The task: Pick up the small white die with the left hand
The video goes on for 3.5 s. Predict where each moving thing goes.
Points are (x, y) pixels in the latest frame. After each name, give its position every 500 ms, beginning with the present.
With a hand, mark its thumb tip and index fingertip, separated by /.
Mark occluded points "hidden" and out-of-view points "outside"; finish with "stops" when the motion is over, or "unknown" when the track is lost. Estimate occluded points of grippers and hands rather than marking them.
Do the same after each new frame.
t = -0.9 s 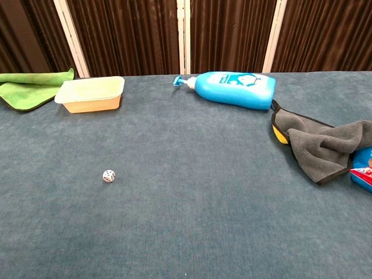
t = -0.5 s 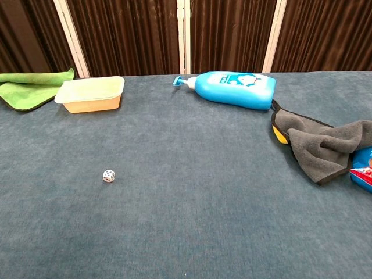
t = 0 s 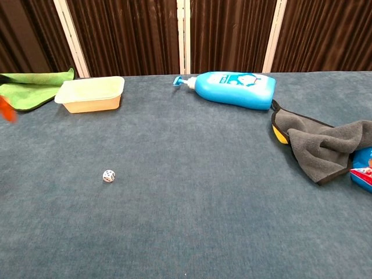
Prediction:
small white die: (109, 176) (109, 176) (109, 176) (109, 176) (110, 169) (122, 136) (137, 138) (146, 137)
left robot hand: (0, 145)/(13, 120) (73, 170)/(86, 152) (96, 176)/(106, 164) (104, 180)/(113, 169) (110, 175)/(117, 166) (120, 143)/(128, 132) (112, 123)/(133, 78) (67, 125)/(88, 63)

